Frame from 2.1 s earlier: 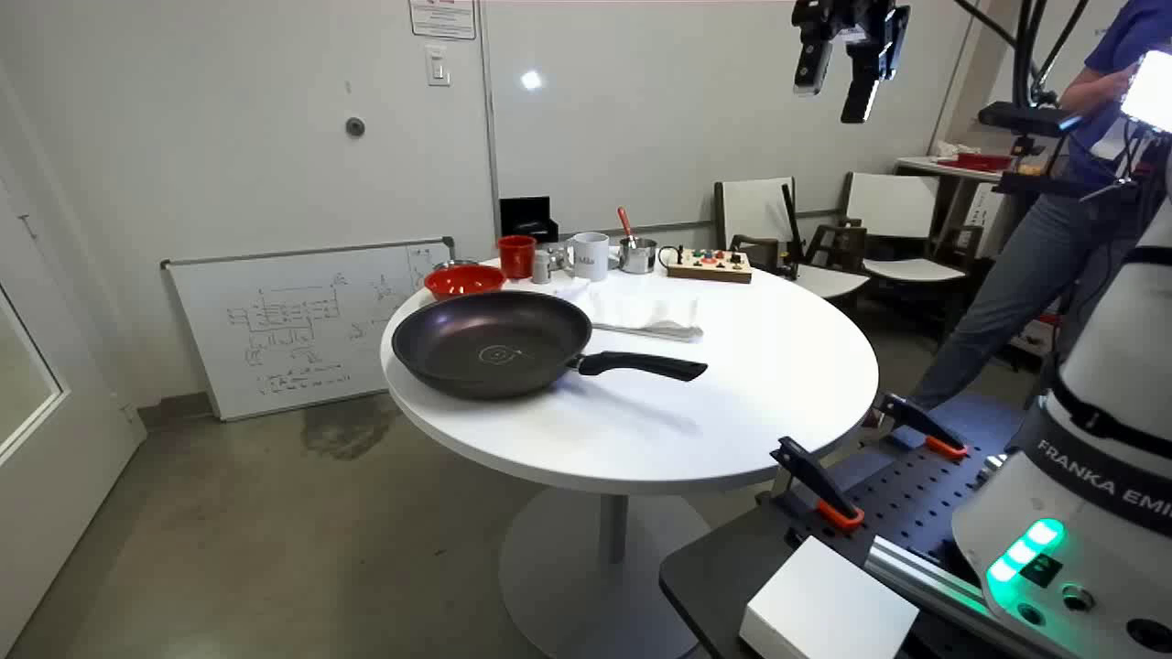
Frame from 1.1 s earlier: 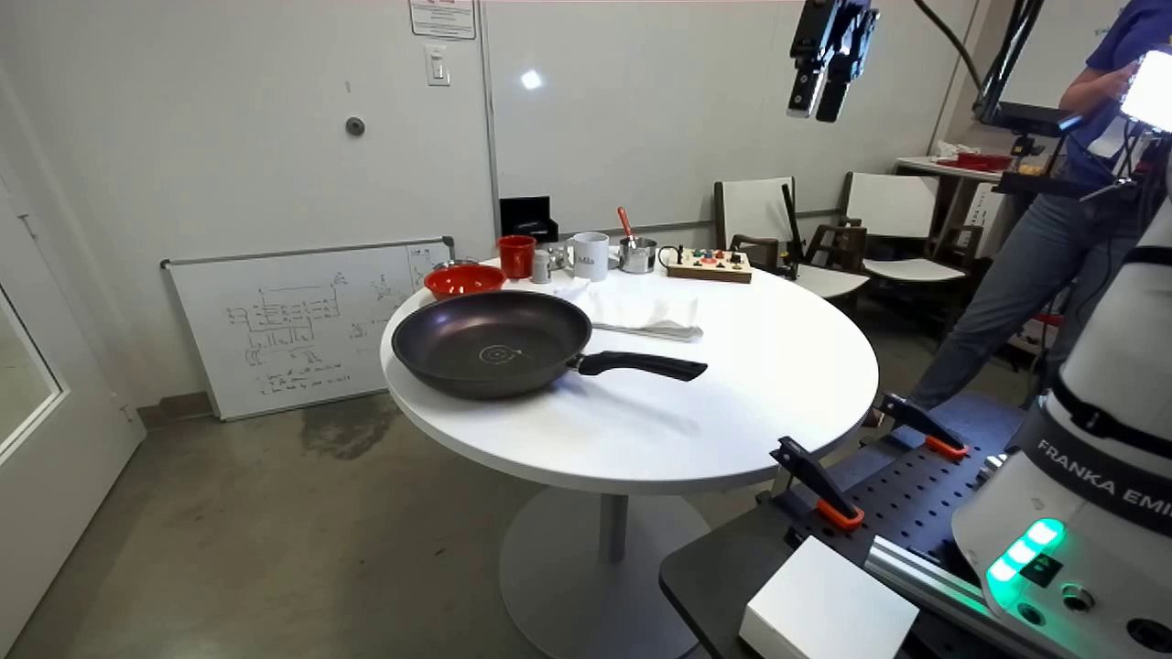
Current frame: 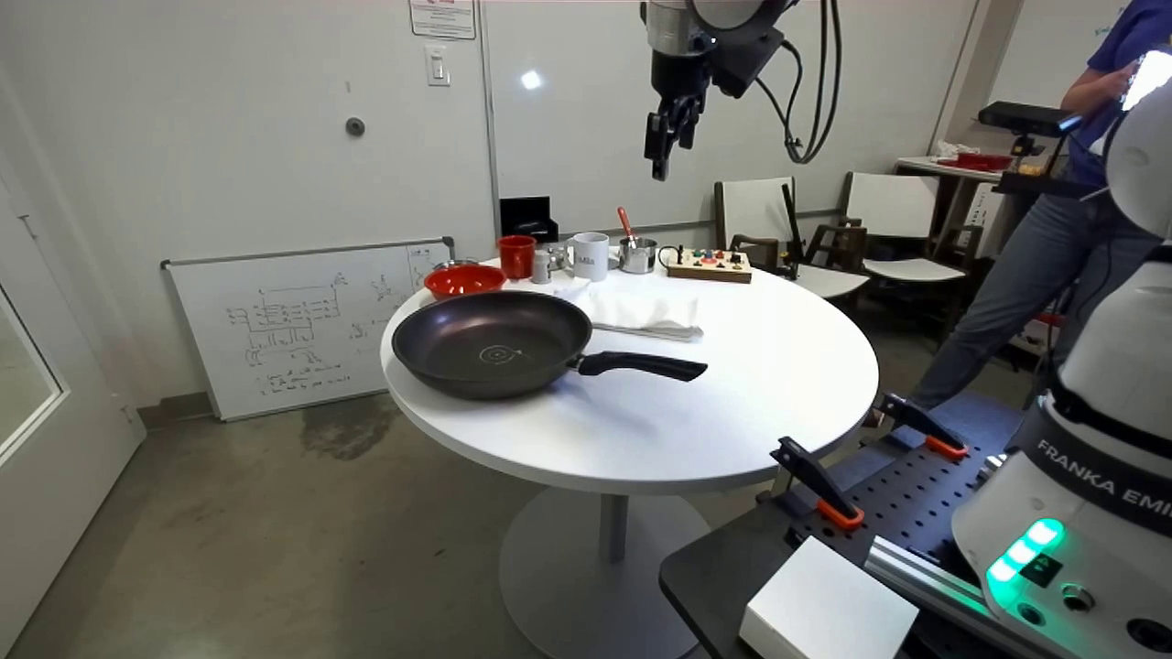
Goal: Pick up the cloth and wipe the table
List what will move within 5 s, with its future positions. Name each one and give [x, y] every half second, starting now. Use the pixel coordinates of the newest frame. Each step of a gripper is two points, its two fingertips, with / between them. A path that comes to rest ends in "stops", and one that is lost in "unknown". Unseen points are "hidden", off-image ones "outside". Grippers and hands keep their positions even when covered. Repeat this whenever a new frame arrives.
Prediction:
gripper: [683, 145]/[659, 176] [661, 186]/[631, 205] [672, 206]/[640, 221] [667, 216]/[635, 230] [664, 223]/[632, 238] [656, 252]/[625, 272] [673, 294]/[639, 310] [680, 298]/[644, 310] [673, 305]/[634, 312] [657, 305]/[622, 313] [645, 308]/[612, 320]

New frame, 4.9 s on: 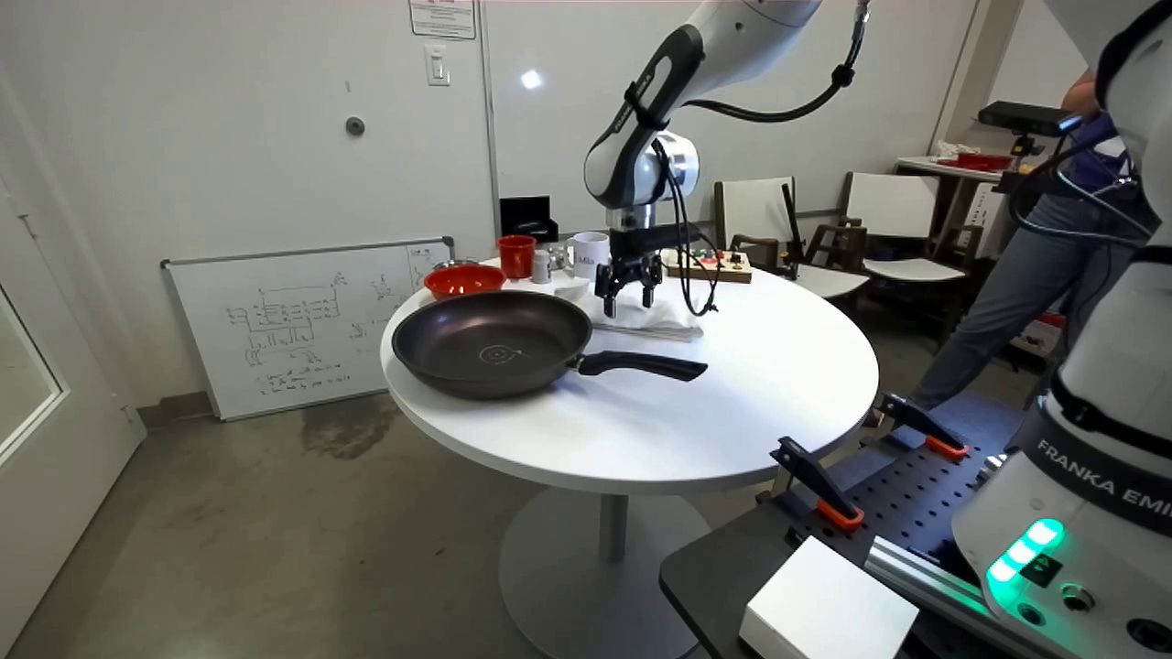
white cloth with red stripes: [635, 311] [635, 311] [635, 311] [635, 311] [634, 311] [645, 309] [656, 307] [668, 305] [683, 301] [693, 298] [702, 292]
gripper: [646, 307]/[613, 318] [649, 308]/[618, 322] [655, 310]/[624, 324] [648, 316]/[632, 324] [644, 317]/[639, 320] [640, 306]/[635, 309] [656, 328]/[651, 331] [685, 321]/[684, 322] [694, 321]/[692, 321] [704, 313]/[703, 313] [717, 300]/[716, 300]

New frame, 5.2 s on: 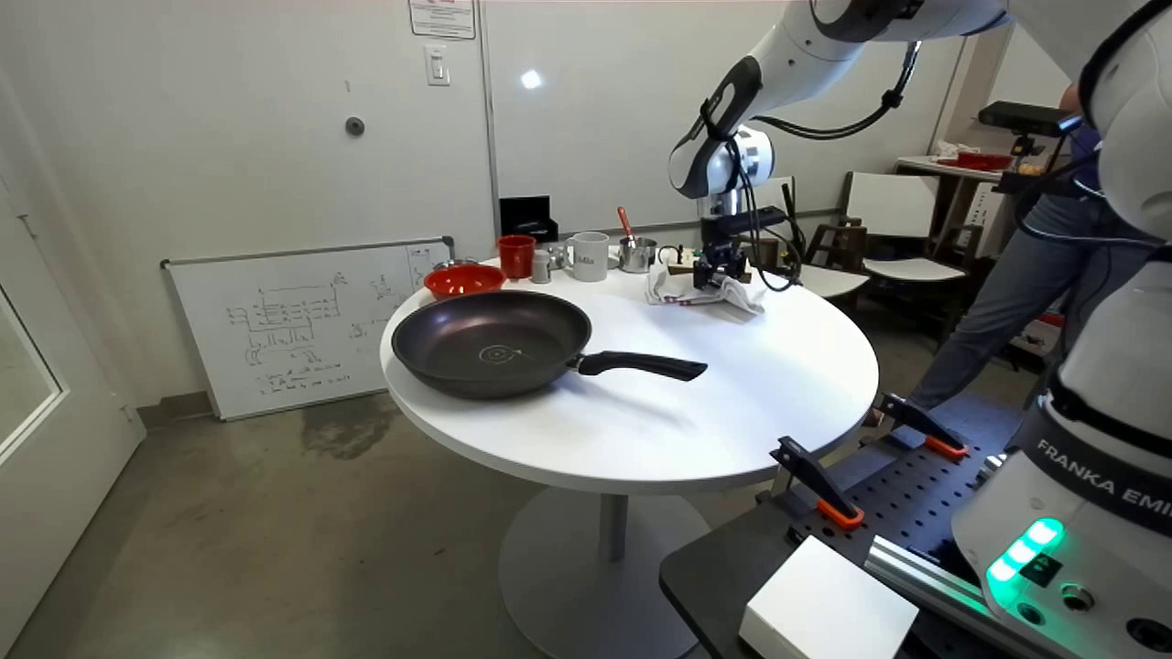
white cloth with red stripes: [705, 289] [713, 277] [720, 266] [727, 254] [730, 252] [733, 249] [759, 245] [814, 243] [806, 293] [797, 328] [796, 343]
gripper: [725, 298]/[723, 299] [739, 292]/[738, 292] [721, 254]/[720, 255] [720, 233]/[719, 234] [725, 217]/[725, 218] [727, 220]/[727, 221] [748, 223]/[748, 223] [810, 214]/[810, 214] [802, 262]/[801, 262] [795, 297]/[795, 299] [804, 318]/[804, 319]

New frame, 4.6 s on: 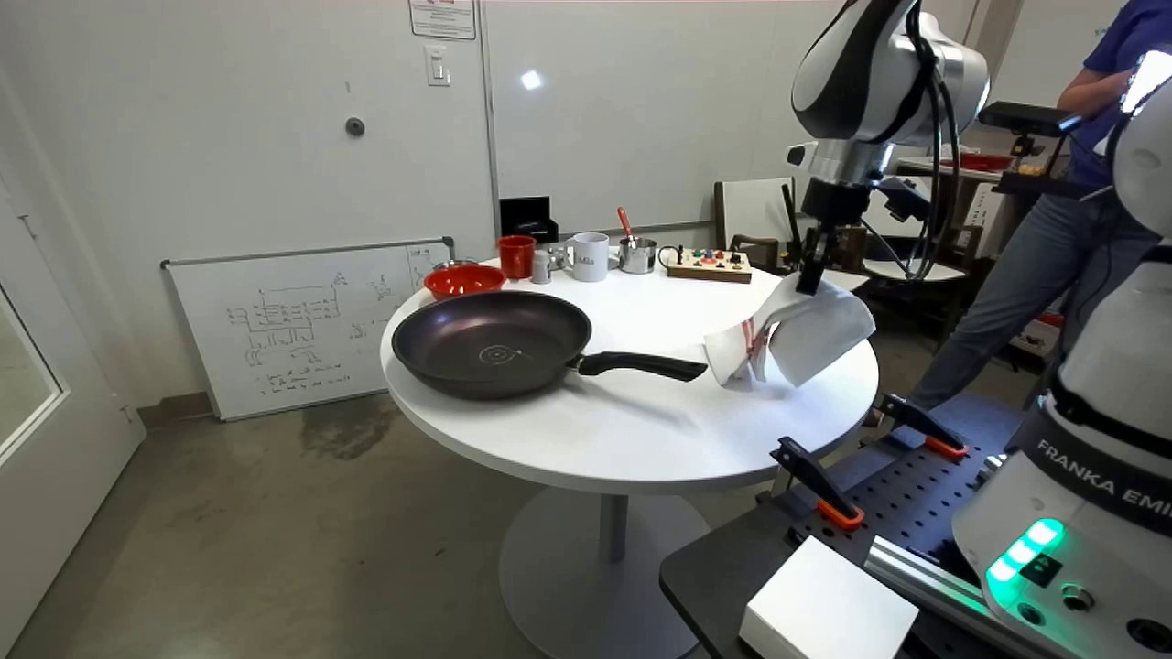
white cloth with red stripes: [795, 335] [797, 345] [798, 355] [799, 365] [782, 376] [764, 387] [748, 397] [743, 397] [746, 391] [769, 367] [786, 346]
gripper: [797, 302]/[796, 303] [805, 322]/[805, 323] [808, 339]/[807, 340] [801, 347]/[801, 349] [808, 357]/[807, 358] [787, 362]/[786, 363] [731, 381]/[730, 383] [702, 391]/[702, 393] [763, 373]/[763, 374] [792, 350]/[791, 352] [802, 326]/[800, 327]

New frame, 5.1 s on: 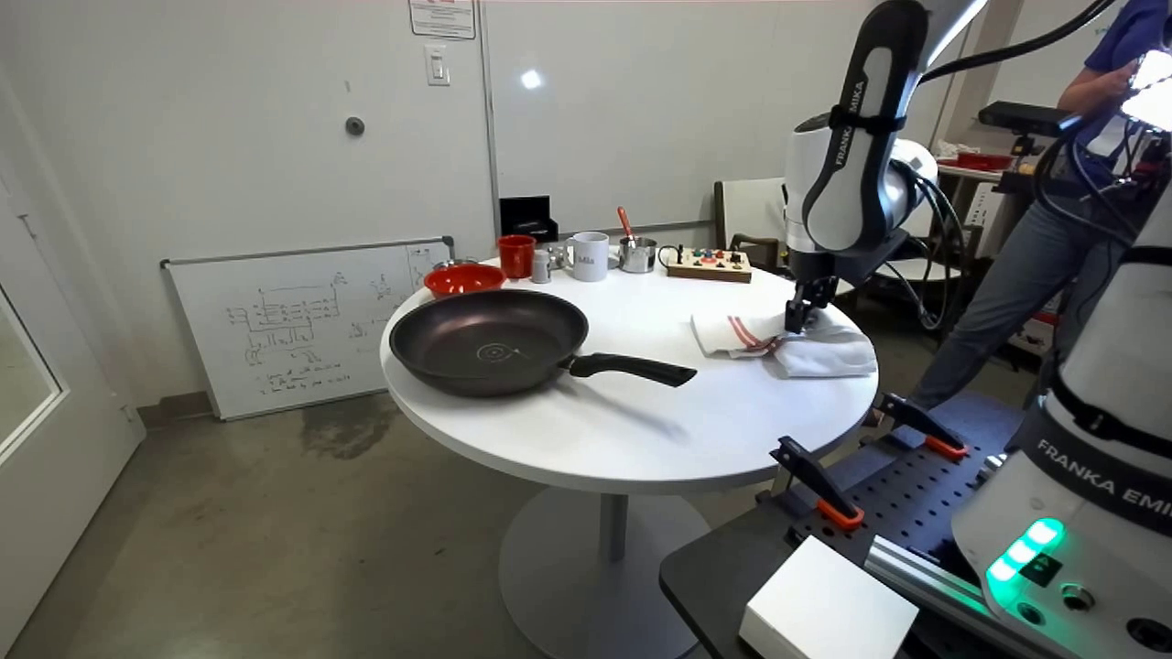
white cloth with red stripes: [789, 341] [792, 342] [758, 345] [712, 367] [702, 364] [723, 345] [760, 335] [777, 325] [767, 313] [750, 313] [727, 318]
gripper: [810, 329]/[809, 331] [822, 342]/[820, 344] [777, 334]/[775, 335] [726, 361]/[725, 362] [698, 357]/[697, 358] [738, 326]/[737, 328] [784, 331]/[783, 332] [806, 330]/[804, 331] [794, 320]/[793, 321] [770, 305]/[768, 306] [748, 311]/[746, 312]

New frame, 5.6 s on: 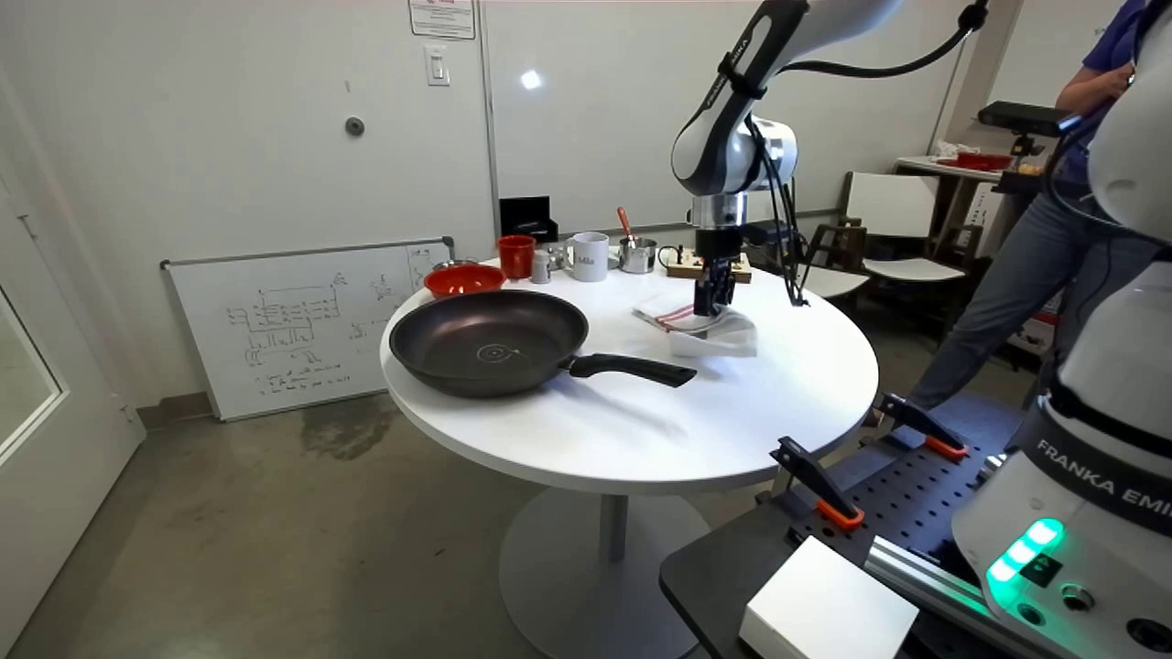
white cloth with red stripes: [698, 324] [650, 337] [640, 342] [671, 329] [701, 322] [707, 320] [696, 319] [655, 314] [639, 313] [631, 312] [622, 311]
gripper: [715, 329]/[714, 329] [661, 337]/[660, 338] [648, 341]/[647, 341] [693, 309]/[692, 309] [734, 318]/[733, 319] [735, 321]/[734, 321] [724, 323]/[724, 323] [678, 332]/[678, 332] [660, 311]/[659, 312] [643, 315]/[642, 315] [642, 315]/[641, 316]

